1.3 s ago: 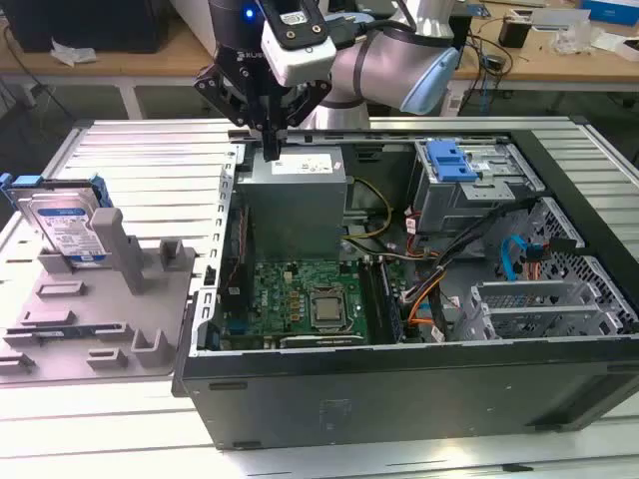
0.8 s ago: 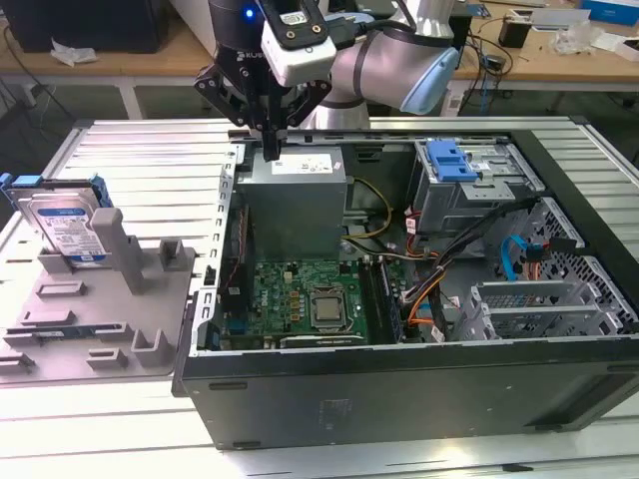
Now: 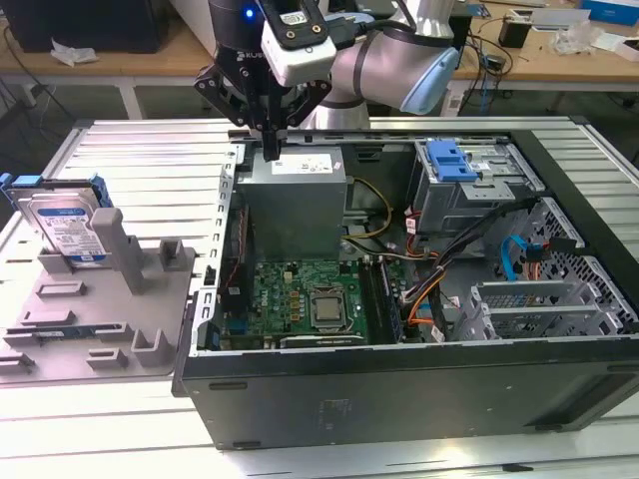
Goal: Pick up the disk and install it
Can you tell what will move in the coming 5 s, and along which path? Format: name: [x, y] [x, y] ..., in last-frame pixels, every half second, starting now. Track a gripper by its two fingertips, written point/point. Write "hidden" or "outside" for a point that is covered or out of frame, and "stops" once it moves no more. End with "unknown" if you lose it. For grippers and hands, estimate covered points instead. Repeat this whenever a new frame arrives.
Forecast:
gripper: [269, 159]/[269, 159] [255, 159]/[254, 159] [234, 158]/[234, 158] [211, 158]/[210, 158] [187, 158]/[187, 158] [159, 158]/[159, 158] [127, 158]/[126, 158] [95, 157]/[95, 157] [69, 156]/[68, 156] [49, 155]/[49, 155] [31, 153]/[31, 153]

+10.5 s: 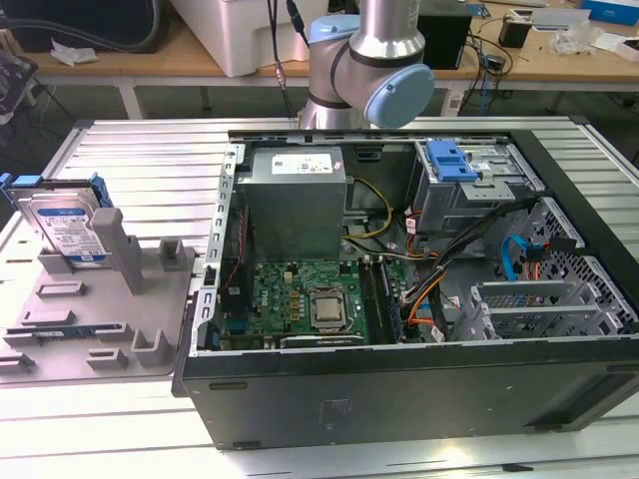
gripper: outside outside outside [1, 149]/[1, 149] [13, 147]/outside [21, 145]/outside [22, 145]/outside [26, 142]/outside [27, 141]/outside stops

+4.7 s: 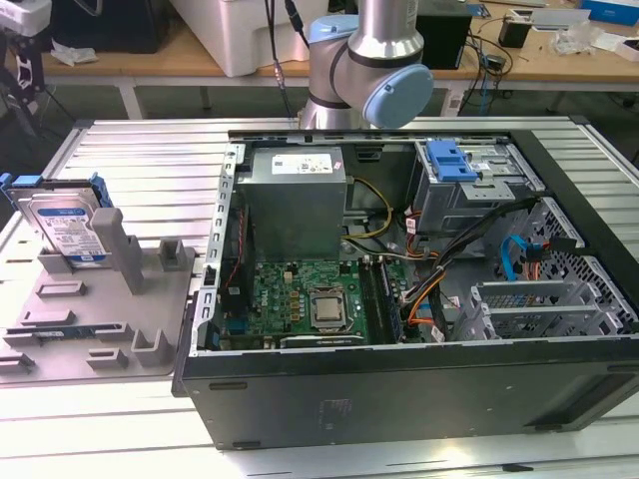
gripper: [26, 141]/outside [25, 141]/outside [24, 141]/outside [23, 142]/outside [21, 143]/[2, 164] [13, 145]/outside [13, 148]/outside [14, 150]/[0, 171] [14, 150]/[0, 171] [14, 153]/outside [18, 154]/[2, 176]

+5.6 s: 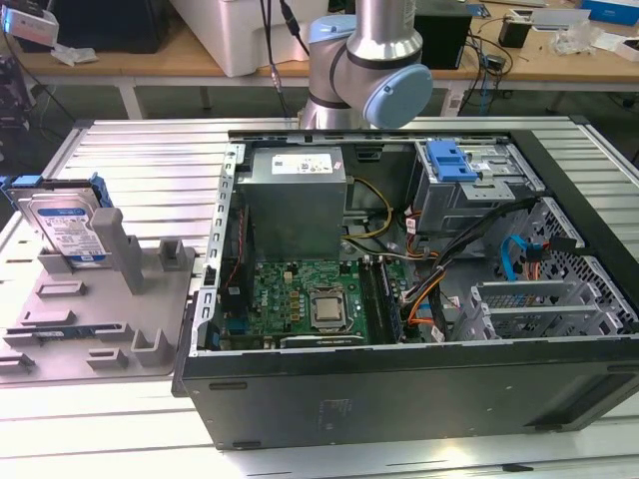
gripper: [22, 160]/[6, 181] [24, 163]/[9, 185] [25, 166]/[10, 187] [27, 170]/[11, 191] [29, 173]/[13, 194] [31, 176]/[15, 198] [32, 179]/[17, 200] [34, 182]/[19, 203] [35, 185]/[21, 206] [37, 188]/[23, 209] [38, 189]/[24, 211]

